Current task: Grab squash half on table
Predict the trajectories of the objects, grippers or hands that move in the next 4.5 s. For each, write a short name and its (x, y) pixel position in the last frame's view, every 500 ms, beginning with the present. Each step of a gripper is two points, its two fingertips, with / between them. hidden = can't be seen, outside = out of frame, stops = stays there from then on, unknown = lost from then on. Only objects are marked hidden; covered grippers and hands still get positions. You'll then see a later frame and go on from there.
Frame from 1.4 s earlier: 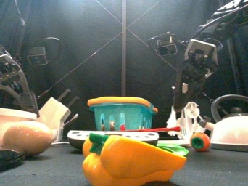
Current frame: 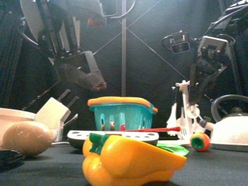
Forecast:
yellow toy pepper half: (130, 160) (130, 160) (130, 160) (130, 160) (130, 160) (88, 159) (46, 157) (28, 156) (33, 154) (45, 146)
robot's left gripper: (99, 79)/(88, 15) (119, 97)/(112, 25) (125, 135)/(122, 91) (135, 144)/(138, 102) (130, 160)/(127, 127) (124, 165)/(116, 147) (111, 130)/(90, 106) (89, 126)/(50, 97) (76, 153)/(34, 144) (71, 154)/(30, 154)
robot's right gripper: (188, 94)/(190, 99) (190, 93)/(191, 98) (192, 94)/(193, 99) (194, 96)/(194, 101) stops

